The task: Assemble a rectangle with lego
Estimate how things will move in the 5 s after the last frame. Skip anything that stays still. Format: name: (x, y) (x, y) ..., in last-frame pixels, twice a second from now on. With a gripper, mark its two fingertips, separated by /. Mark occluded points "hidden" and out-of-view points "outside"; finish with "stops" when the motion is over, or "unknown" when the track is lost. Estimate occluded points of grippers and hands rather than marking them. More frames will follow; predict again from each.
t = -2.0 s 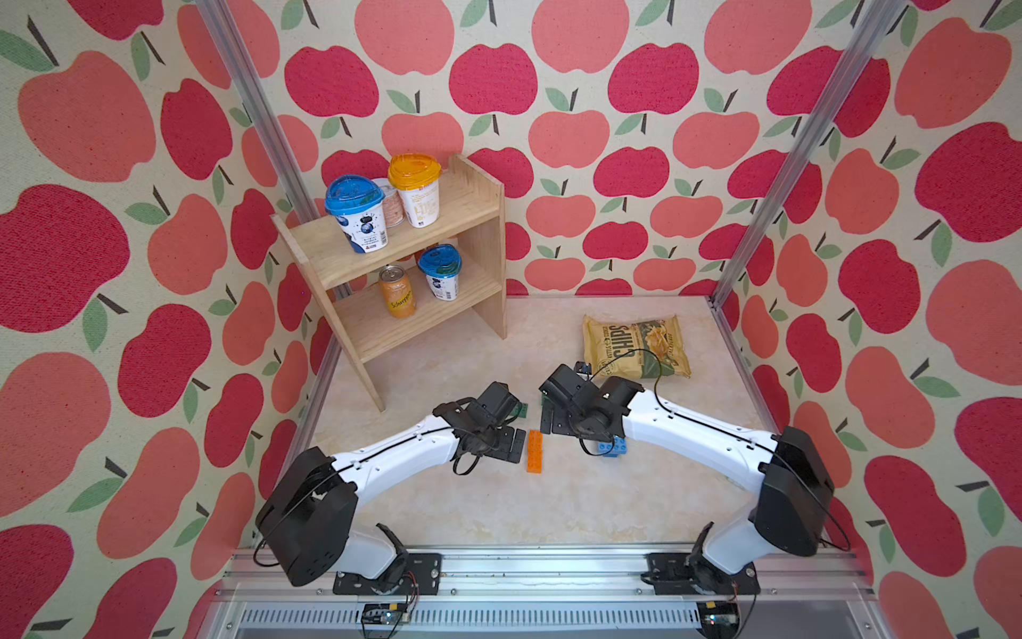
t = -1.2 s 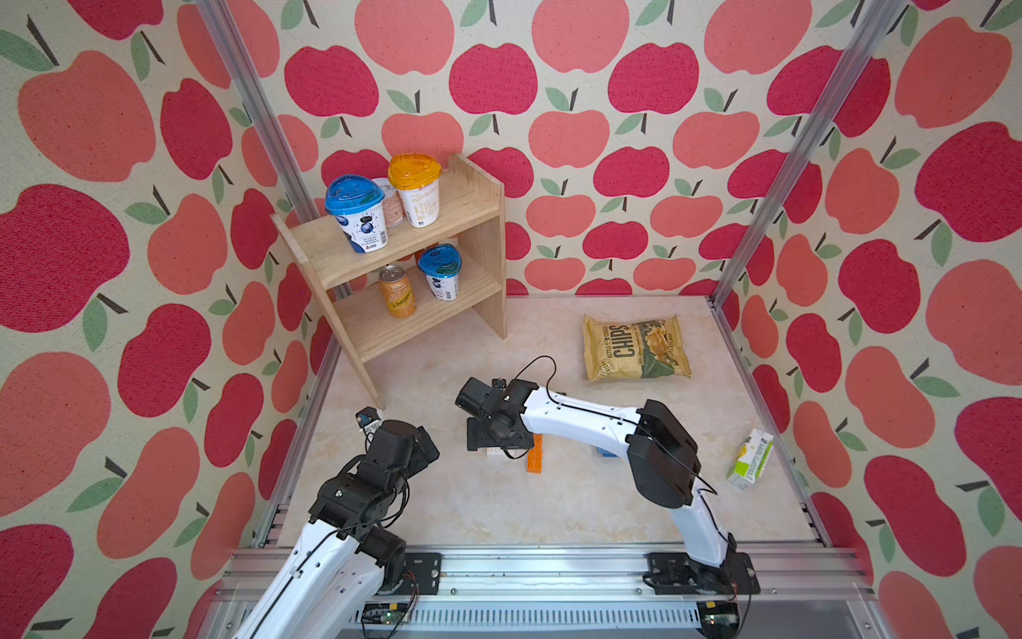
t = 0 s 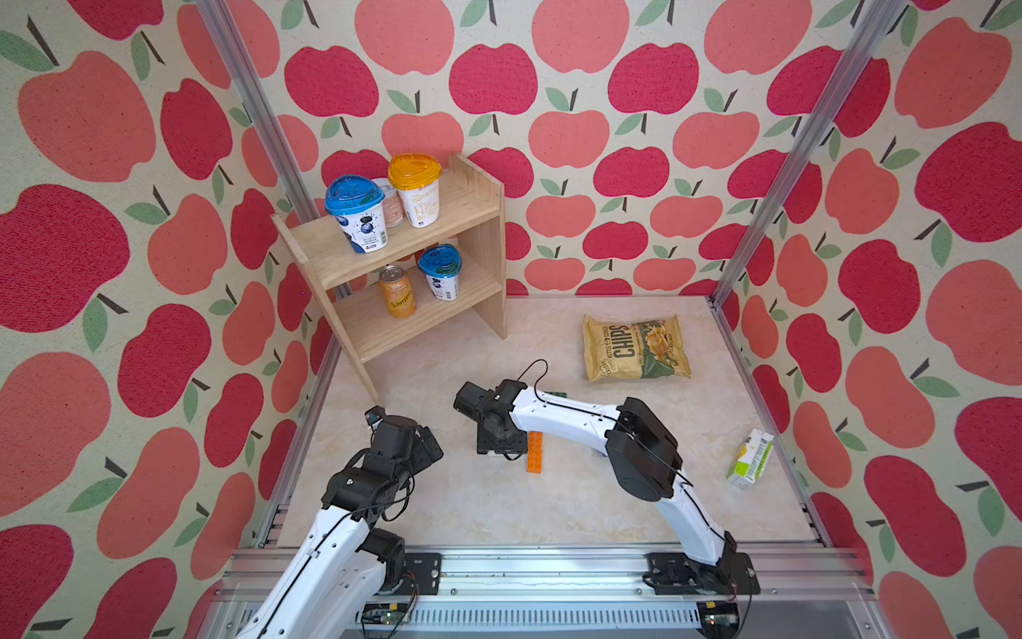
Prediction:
white lego brick: (501, 449) hidden hidden hidden hidden hidden (532, 449) stops
robot's left gripper: (396, 461)/(433, 439) (412, 451)/(448, 433) (443, 444)/(477, 430) (450, 442)/(484, 430) (450, 441)/(484, 428) (447, 441)/(483, 428) (444, 440)/(480, 427) stops
robot's right gripper: (488, 448)/(514, 448) (499, 440)/(526, 440) (520, 447)/(547, 449) (522, 445)/(548, 449) (521, 447)/(548, 451) (522, 448)/(548, 452) (521, 450)/(547, 455) (521, 448)/(548, 450) (523, 448)/(549, 448) (522, 451)/(560, 450) (520, 412)/(560, 414)

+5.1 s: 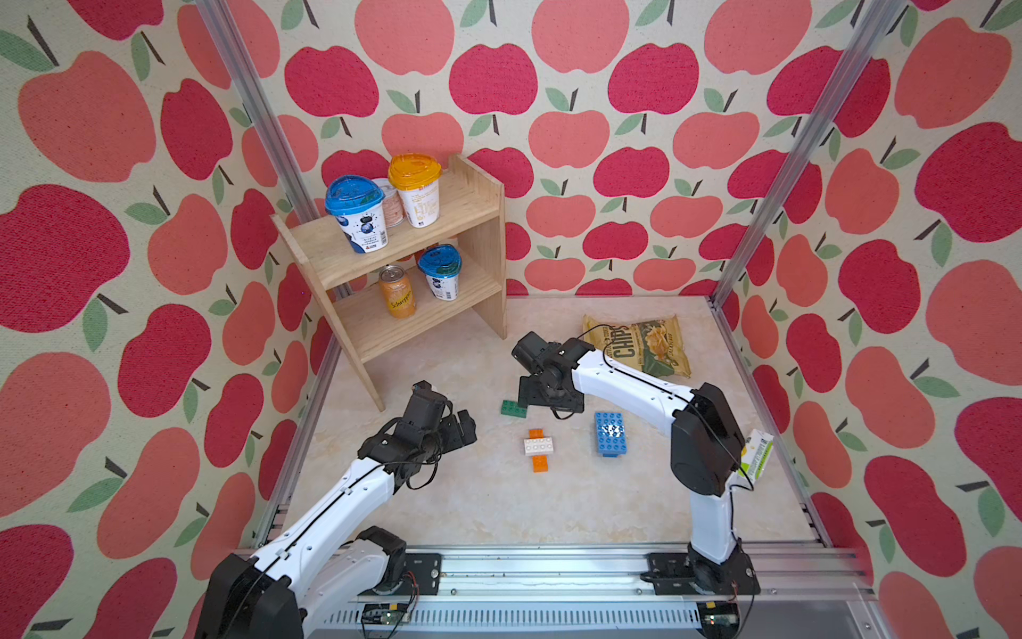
green lego brick: hidden (554, 399) (554, 399) (554, 399) (543, 401) (532, 431) (538, 466) stops
robot's right gripper: (527, 402)/(566, 406) (539, 395)/(575, 398) (540, 394)/(567, 396) (541, 396)/(565, 397) (530, 398)/(554, 397) (515, 430)/(542, 424) (525, 464)/(553, 461) stops

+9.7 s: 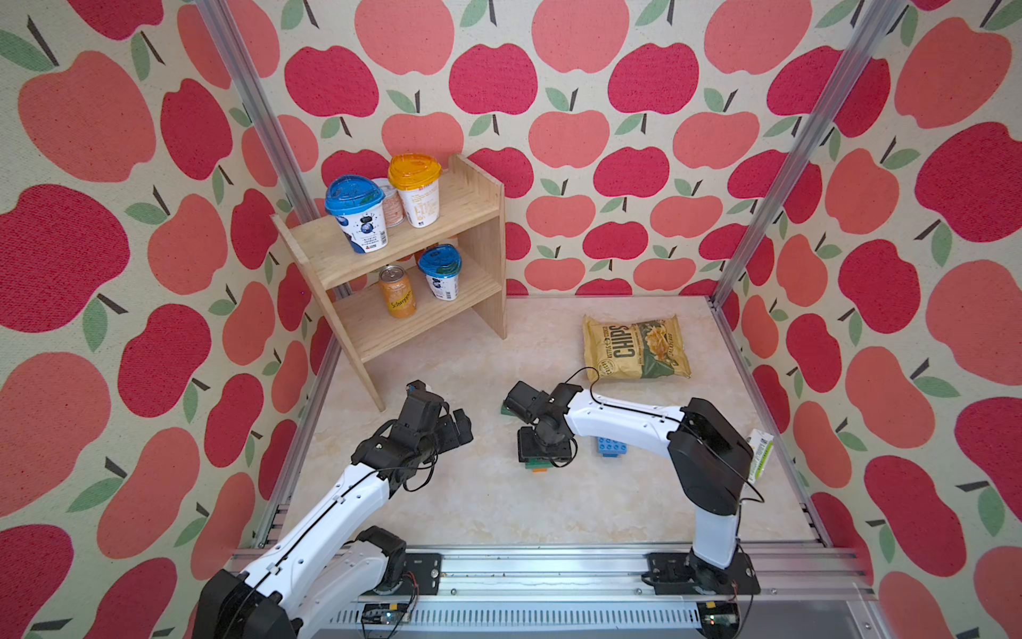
green lego brick: (540, 460) (540, 460) (539, 471) (538, 480) (537, 485) (537, 490) (537, 490) hidden hidden hidden hidden
robot's right gripper: (525, 460)/(551, 460) (524, 459)/(551, 460) (523, 461)/(552, 461) (525, 468)/(561, 467) (524, 481)/(565, 473) (524, 493)/(557, 477) (518, 502)/(548, 484) (522, 500)/(542, 489) (535, 465)/(562, 460) stops

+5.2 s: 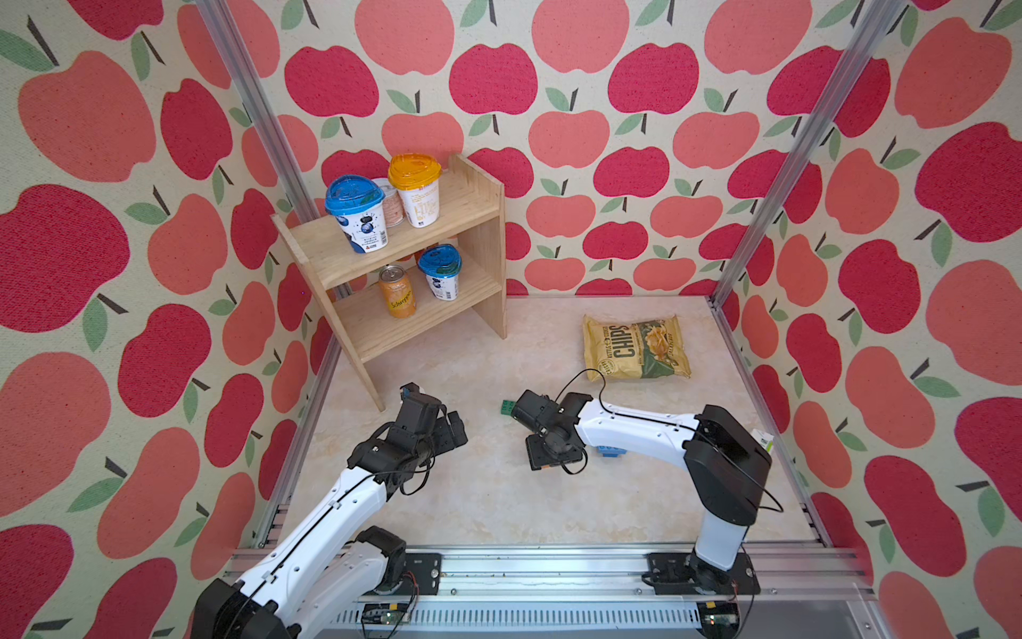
robot's right gripper: (535, 461)/(561, 456) (533, 464)/(560, 461) (534, 462)/(560, 459) (533, 462)/(560, 458) (534, 462)/(560, 461) (534, 463)/(560, 462) (538, 467)/(565, 465) (540, 472)/(573, 468) (530, 448)/(571, 445) (494, 395)/(532, 391) (496, 403)/(532, 399)

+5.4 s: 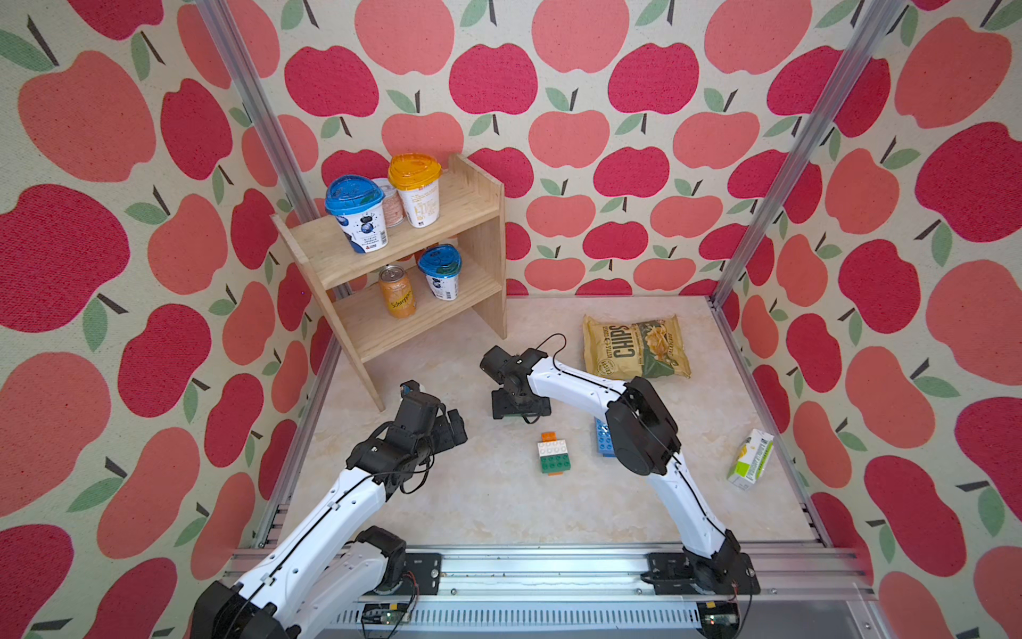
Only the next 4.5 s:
robot's left gripper: (424, 435)/(462, 421) (424, 435)/(462, 421) (425, 434)/(463, 421) (425, 434)/(463, 420) (458, 435)/(494, 433) stops
robot's right gripper: (503, 414)/(537, 412) (507, 409)/(532, 408) (505, 409)/(532, 408) (507, 408)/(531, 407) (529, 419)/(555, 417) (537, 429)/(563, 427) (533, 435)/(560, 432) (538, 441)/(565, 438) stops

